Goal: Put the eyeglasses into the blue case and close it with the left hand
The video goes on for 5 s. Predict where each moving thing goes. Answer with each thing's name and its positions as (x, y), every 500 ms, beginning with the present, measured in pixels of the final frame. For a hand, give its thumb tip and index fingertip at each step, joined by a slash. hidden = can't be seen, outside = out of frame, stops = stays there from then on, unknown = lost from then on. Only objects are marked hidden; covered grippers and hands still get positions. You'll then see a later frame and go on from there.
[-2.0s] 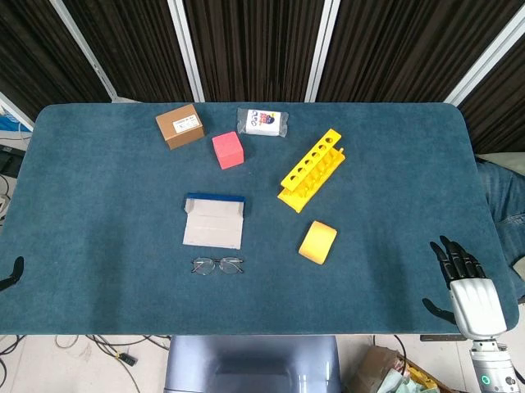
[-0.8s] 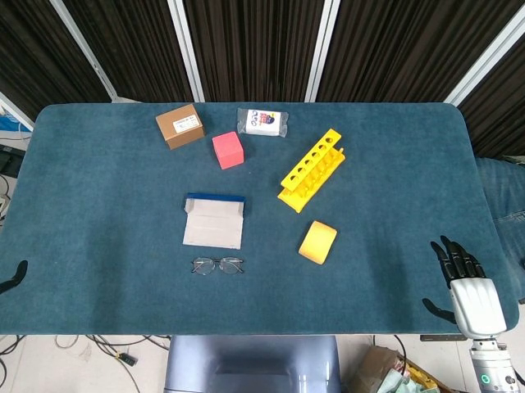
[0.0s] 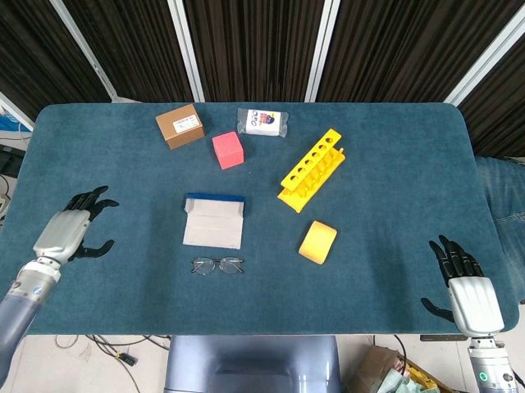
left robot hand: (112, 241)/(118, 204) (156, 240)/(162, 214) (189, 255)/(196, 238) (204, 260)/(208, 245) (211, 265)/(215, 253) (215, 266)/(218, 257) (216, 264)/(217, 260) stops

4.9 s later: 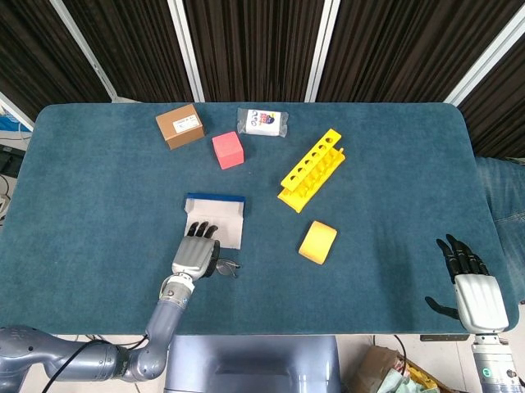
wire-frame eyeglasses: (215, 265) (214, 260) (212, 236) (210, 217) (214, 216) stops
left robot hand: (214, 263)/(216, 260) (212, 258)/(214, 255) (208, 234)/(210, 230) (209, 216)/(209, 212) (213, 213)/(213, 209) (213, 212)/(214, 208) (214, 211)/(215, 207) (215, 212)/(219, 203) (216, 215)/(220, 195) (209, 230)/(214, 202) (203, 242)/(210, 210)

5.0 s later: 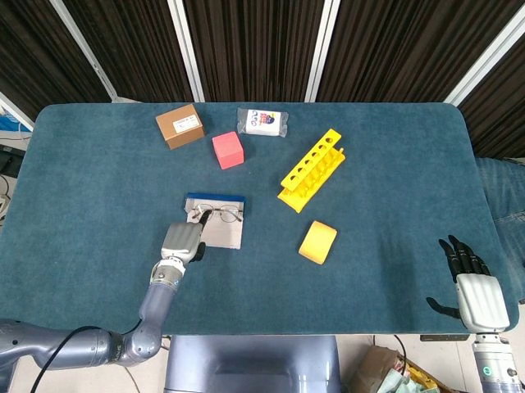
left robot hand: (203, 242)/(210, 210) (205, 243)/(213, 212) (208, 243)/(215, 211) (210, 241)/(218, 209) (211, 238)/(218, 207) (211, 235)/(217, 204) (212, 232)/(217, 201) (218, 238)/(224, 210) (203, 256)/(214, 214) (201, 252)/(213, 214) (206, 250)/(218, 219)

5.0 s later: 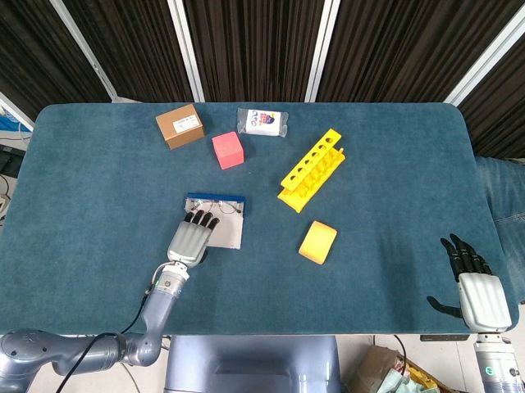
blue glasses case: (214, 220) (214, 219) (215, 215) (216, 211) (217, 206) (217, 205) (217, 205) (217, 205) (217, 205) (217, 205) (213, 210)
left robot hand: (206, 250)/(218, 219) (208, 246)/(219, 217) (209, 242)/(220, 217) (210, 236)/(219, 215) (214, 228)/(221, 209) (215, 226)/(221, 208) (215, 226)/(219, 211) (213, 226)/(216, 214) (213, 225)/(216, 214) (211, 223)/(214, 214) (200, 224)/(203, 217)

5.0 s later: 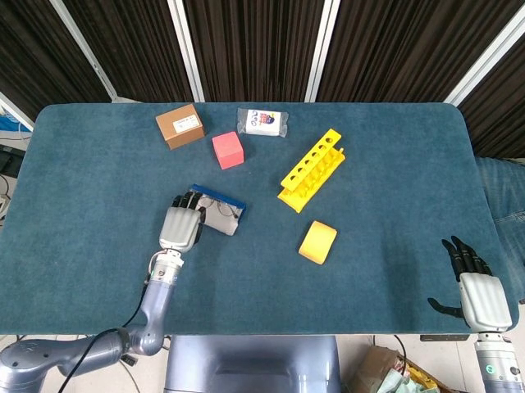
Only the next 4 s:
wire-frame eyeglasses: (215, 205) (205, 216) (205, 220) (206, 219) hidden hidden hidden hidden hidden
blue glasses case: (213, 210) (204, 220) (205, 221) (206, 220) (207, 219) (206, 215) stops
left robot hand: (200, 224)/(203, 217) (190, 232)/(192, 224) (193, 231)/(196, 222) (198, 224)/(203, 210) (200, 217)/(206, 200) (198, 212)/(205, 192) (198, 210)/(204, 185) (197, 206)/(202, 173) (183, 208)/(188, 170)

